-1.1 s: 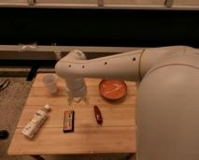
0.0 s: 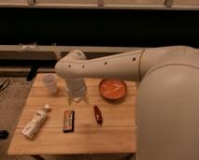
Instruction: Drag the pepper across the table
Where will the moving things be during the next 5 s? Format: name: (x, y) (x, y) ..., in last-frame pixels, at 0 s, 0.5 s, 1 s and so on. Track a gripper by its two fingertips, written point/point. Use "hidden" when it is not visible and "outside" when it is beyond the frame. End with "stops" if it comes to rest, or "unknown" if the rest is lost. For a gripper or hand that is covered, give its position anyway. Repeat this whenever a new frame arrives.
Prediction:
robot's right gripper: (70, 104)/(89, 102) (70, 104)/(89, 102) (70, 104)/(89, 102) (75, 107)/(93, 105) (84, 112)/(102, 111) (88, 119)/(106, 119) (90, 124)/(107, 124) (94, 124)/(110, 123) (97, 121)/(107, 120) (99, 121)/(100, 121) (100, 126)/(102, 126)

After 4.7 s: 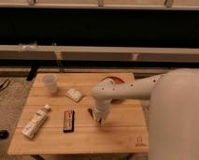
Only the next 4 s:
red chili pepper: (95, 116) (98, 118) (102, 121) (106, 123) (110, 127) (115, 130) (119, 132) (120, 133) (119, 135)
robot's right gripper: (99, 122)/(100, 122) (101, 127)/(102, 127) (105, 128)/(106, 128) (109, 131)/(111, 130) (113, 134)/(115, 134) (117, 138)/(118, 138) (115, 141)/(125, 139) (110, 140)/(133, 138) (110, 137)/(132, 135)

